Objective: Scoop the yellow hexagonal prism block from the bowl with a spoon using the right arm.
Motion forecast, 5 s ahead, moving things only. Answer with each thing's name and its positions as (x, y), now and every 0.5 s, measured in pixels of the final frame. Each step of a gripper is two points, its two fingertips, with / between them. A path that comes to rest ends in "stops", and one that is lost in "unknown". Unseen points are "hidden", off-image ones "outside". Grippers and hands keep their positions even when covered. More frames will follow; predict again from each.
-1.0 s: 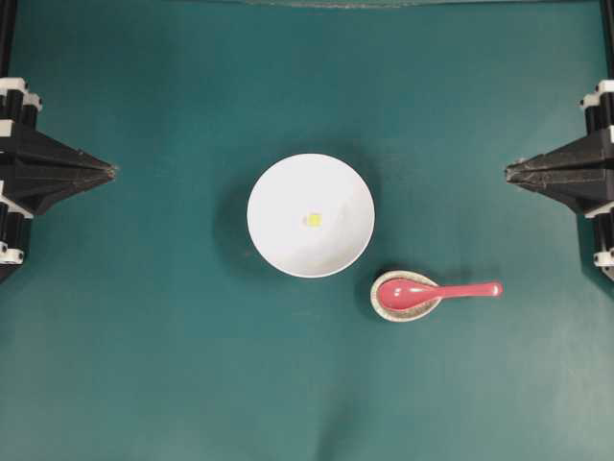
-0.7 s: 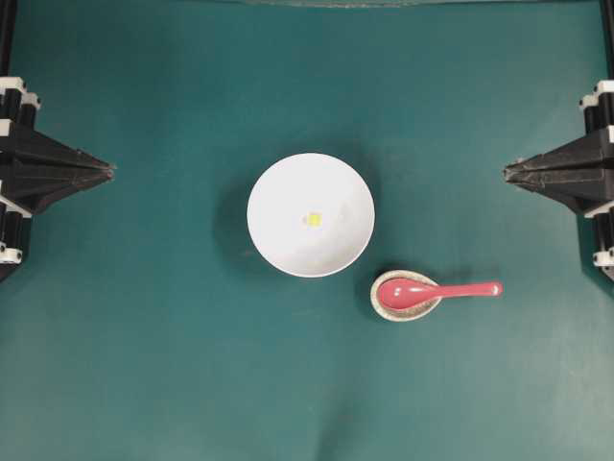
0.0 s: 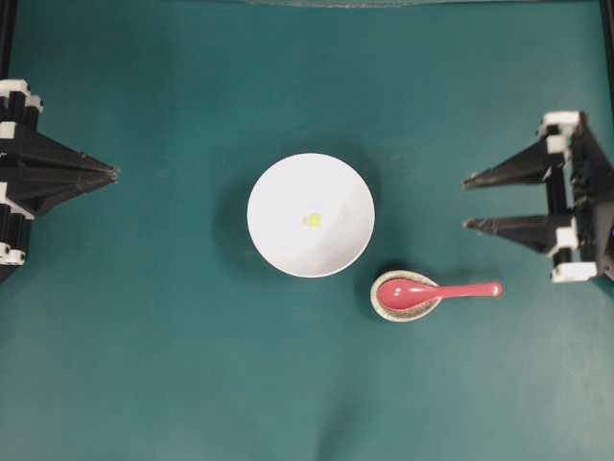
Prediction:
red spoon: (429, 292) (429, 292) (429, 292) (429, 292) (429, 292) (429, 292) (429, 292) (429, 292) (428, 291) (424, 289) (417, 279)
robot's left gripper: (112, 164)/(111, 175) (112, 165)/(111, 175) (113, 165)/(112, 176) (114, 166)/(113, 177) (114, 166)/(113, 177) (115, 167)/(114, 177) (115, 167)/(113, 177) (115, 167)/(114, 178) (116, 167)/(115, 178) (117, 169)/(116, 179) (124, 177)/(123, 187)
robot's right gripper: (476, 237)/(471, 171) (471, 287)/(461, 229) (455, 309)/(450, 254) (460, 316)/(454, 263) (459, 318)/(453, 265) (459, 316)/(455, 268) (459, 315)/(454, 270) (459, 315)/(454, 270) (457, 312)/(453, 273) (450, 301)/(448, 269) (451, 300)/(448, 265)

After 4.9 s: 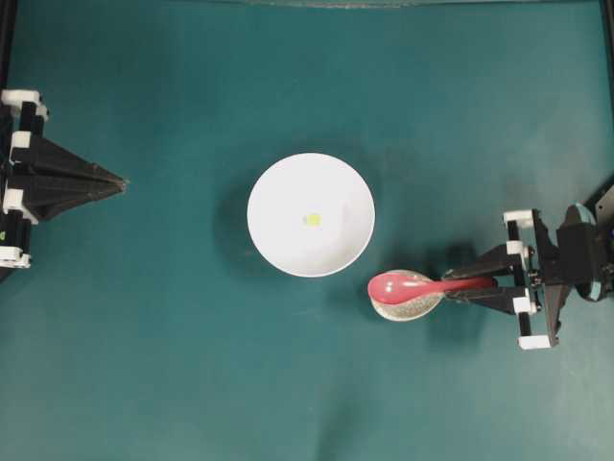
red spoon: (421, 287) (403, 251) (382, 215) (359, 197) (344, 205) (337, 211) (331, 216) (314, 210) (303, 205) (310, 199) (323, 179)
yellow hexagonal block: (315, 220) (315, 220) (315, 220) (315, 220) (312, 219) (304, 218) (295, 216) (283, 211) (277, 207) (283, 200) (292, 178)
robot's right gripper: (452, 302)/(449, 268) (436, 276)/(434, 240) (420, 208)/(422, 173) (383, 206)/(385, 172) (374, 206)/(378, 174) (374, 221)/(377, 189) (355, 221)/(359, 190) (329, 212)/(333, 181) (325, 210)/(329, 178) (333, 207)/(337, 175) (352, 192)/(357, 158)

